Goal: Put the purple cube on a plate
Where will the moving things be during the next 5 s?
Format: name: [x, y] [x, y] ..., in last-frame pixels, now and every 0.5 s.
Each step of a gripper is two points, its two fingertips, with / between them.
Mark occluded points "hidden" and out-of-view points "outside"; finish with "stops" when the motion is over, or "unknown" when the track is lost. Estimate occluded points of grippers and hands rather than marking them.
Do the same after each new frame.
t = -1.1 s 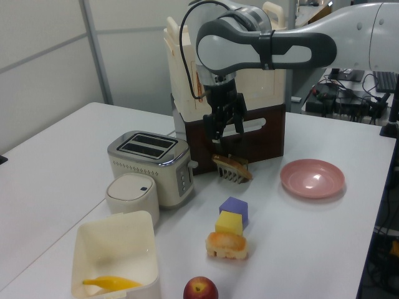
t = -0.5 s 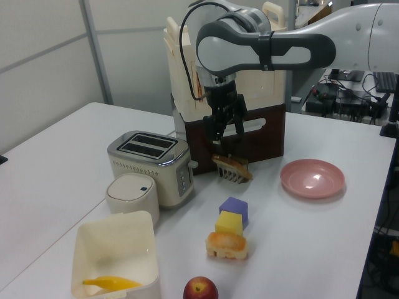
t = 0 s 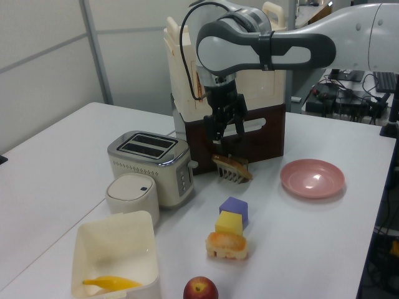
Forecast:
purple cube: [234, 212] [234, 212] [234, 212] [233, 212] [231, 214] [236, 211] [243, 207] [243, 207] [244, 207] [251, 205] [288, 177]
gripper: [240, 134]/[222, 150] [244, 134]/[226, 150] [248, 156]/[234, 173] [243, 181]/[228, 199] [233, 204]/[217, 223] [235, 204]/[225, 214] [255, 174]/[250, 180] [260, 168]/[243, 183] [247, 192]/[228, 207] [251, 195]/[238, 207] [290, 165]/[281, 173]

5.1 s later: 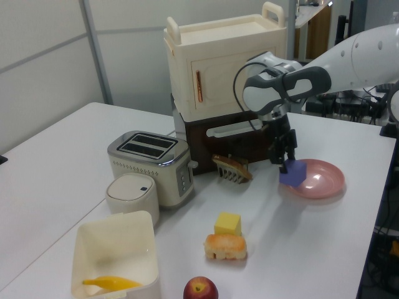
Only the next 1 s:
purple cube: [293, 173] [300, 177] [300, 177]
gripper: [292, 164]/[284, 173] [305, 161]/[293, 173] [277, 153]/[262, 167]

